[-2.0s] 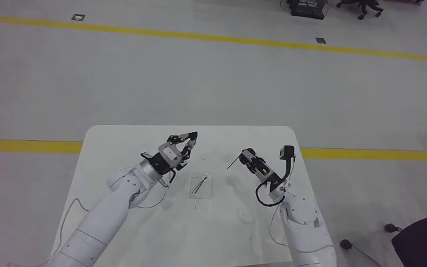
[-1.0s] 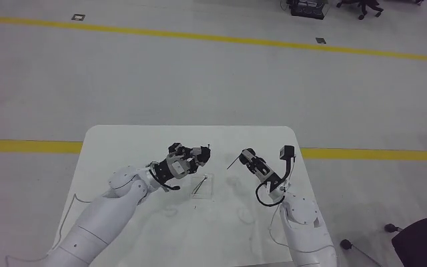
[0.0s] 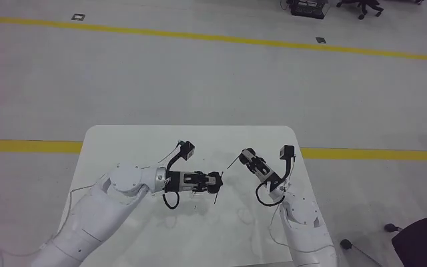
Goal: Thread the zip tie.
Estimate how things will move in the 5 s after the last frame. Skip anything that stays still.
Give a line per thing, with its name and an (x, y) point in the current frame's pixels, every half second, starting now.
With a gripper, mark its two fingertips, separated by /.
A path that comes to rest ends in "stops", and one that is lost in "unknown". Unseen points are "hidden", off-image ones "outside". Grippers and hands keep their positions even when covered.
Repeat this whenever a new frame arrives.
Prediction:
black zip tie: (238, 159) (238, 159) (238, 159) (238, 159) (238, 155) (235, 153) (235, 152) (252, 148) (259, 147) (267, 146) (269, 146)
left gripper: (220, 182)/(221, 184) (219, 186)/(220, 185) (216, 189)/(216, 187) stops
right gripper: (244, 152)/(245, 153) (244, 152)/(245, 153) (244, 152)/(245, 153) (244, 152)/(245, 153) (244, 148)/(245, 149) (241, 144)/(243, 146) (242, 144)/(244, 146) (261, 141)/(263, 143) (268, 139)/(270, 141) (275, 138)/(276, 139) (278, 137)/(279, 139)

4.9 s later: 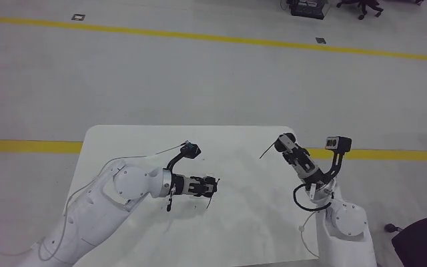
black zip tie: (213, 194) (213, 194) (213, 194) (213, 194) (213, 194) (213, 194) (213, 194) (218, 190) (218, 186) (220, 187) (222, 187)
black zip tie: (272, 145) (258, 152) (256, 150) (264, 138) (278, 123) (277, 138) (277, 144) (266, 145) (260, 150) stops
left gripper: (216, 189)/(216, 187) (216, 189)/(216, 187) (216, 189)/(216, 187) (216, 189)/(216, 187) (216, 189)/(216, 187) (216, 189)/(216, 187) (216, 189)/(216, 187) (220, 184)/(220, 183) (220, 180)/(220, 180) (222, 181)/(222, 180) (224, 181)/(224, 180)
right gripper: (281, 136)/(282, 138) (266, 141)/(268, 142) (265, 140)/(267, 142) (274, 129)/(276, 131) (288, 114)/(289, 116) (287, 127)/(287, 129) (286, 132)/(287, 134) (274, 131)/(276, 133) (267, 137)/(269, 138) (266, 140)/(267, 142) (265, 143)/(265, 146)

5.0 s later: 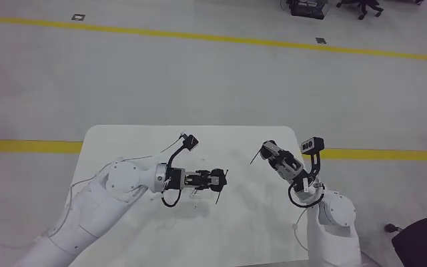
black zip tie: (222, 187) (227, 187) (233, 188) (236, 189) stops
black zip tie: (260, 152) (251, 154) (242, 157) (238, 160) (238, 162) (238, 164) (238, 165) stops
left gripper: (224, 181)/(224, 180) (230, 181)/(230, 181) (235, 182)/(235, 182) (238, 183)/(238, 184) stops
right gripper: (265, 143)/(265, 146) (255, 146)/(255, 149) (245, 150)/(245, 153) (240, 154)/(239, 156) (239, 155)/(238, 158) (239, 156)/(238, 159) (239, 157)/(238, 160) stops

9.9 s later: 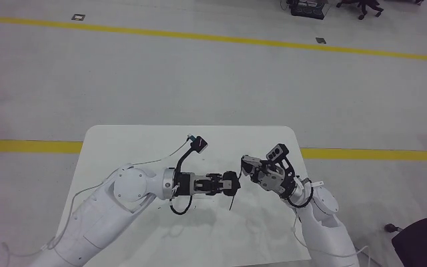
black zip tie: (236, 191) (235, 192) (235, 192) (235, 192) (234, 191) (234, 190) (233, 186) (230, 180) (224, 173) (218, 166) (217, 165)
black zip tie: (242, 165) (241, 165) (241, 166) (241, 166) (240, 166) (239, 166) (237, 162) (235, 157) (229, 150) (224, 144) (223, 143)
left gripper: (238, 184)/(238, 184) (238, 185)/(238, 185) (238, 185)/(238, 185) (238, 186)/(238, 186) (237, 186)/(237, 185) (236, 186)/(236, 184) (236, 180)/(236, 178) (234, 175)/(233, 172) (229, 168)/(228, 166) (224, 162)/(223, 159) (223, 160)/(222, 157)
right gripper: (243, 156)/(242, 159) (242, 156)/(242, 158) (242, 157)/(242, 160) (242, 157)/(242, 160) (253, 152)/(240, 167) (264, 146)/(239, 174) (266, 148)/(240, 177) (267, 147)/(240, 175) (266, 145)/(238, 173) (265, 143)/(237, 171) (259, 141)/(234, 167)

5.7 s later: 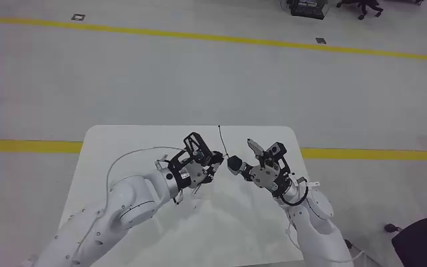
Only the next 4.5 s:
right gripper: (248, 140)/(229, 161) (239, 146)/(228, 160) (233, 153)/(231, 156) stops

